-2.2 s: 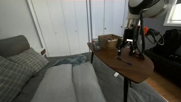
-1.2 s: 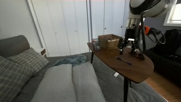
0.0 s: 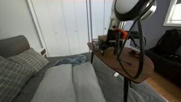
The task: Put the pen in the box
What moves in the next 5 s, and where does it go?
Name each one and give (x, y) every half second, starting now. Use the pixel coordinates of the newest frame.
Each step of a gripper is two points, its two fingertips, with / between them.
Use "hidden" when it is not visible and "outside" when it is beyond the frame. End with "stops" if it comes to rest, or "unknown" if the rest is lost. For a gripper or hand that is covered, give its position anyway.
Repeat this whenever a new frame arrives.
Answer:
gripper: (114, 55)/(103, 55) (110, 52)/(99, 53) (113, 52)/(102, 54) (138, 53)/(128, 54) (140, 52)/(130, 53) (135, 52)/(126, 54) (129, 56)/(121, 56) (121, 56)/(116, 57) (119, 57)/(113, 58) (121, 55)/(115, 56) (122, 57)/(117, 58)

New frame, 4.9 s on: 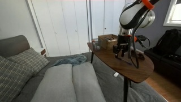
blue pen: (124, 61) (124, 61) (123, 61) (123, 61) (123, 61) (124, 59) (126, 52) (128, 44) (123, 36) (120, 32) (116, 33)
gripper: (122, 57)/(116, 58) (124, 58)/(119, 59) (121, 59)/(121, 59) (123, 59)/(120, 60) (125, 59)/(119, 61) (123, 60)/(121, 60) (122, 54)/(121, 54) (127, 44)/(126, 44) (123, 34)/(122, 34) (120, 32)/(119, 32) (116, 32)/(114, 32)

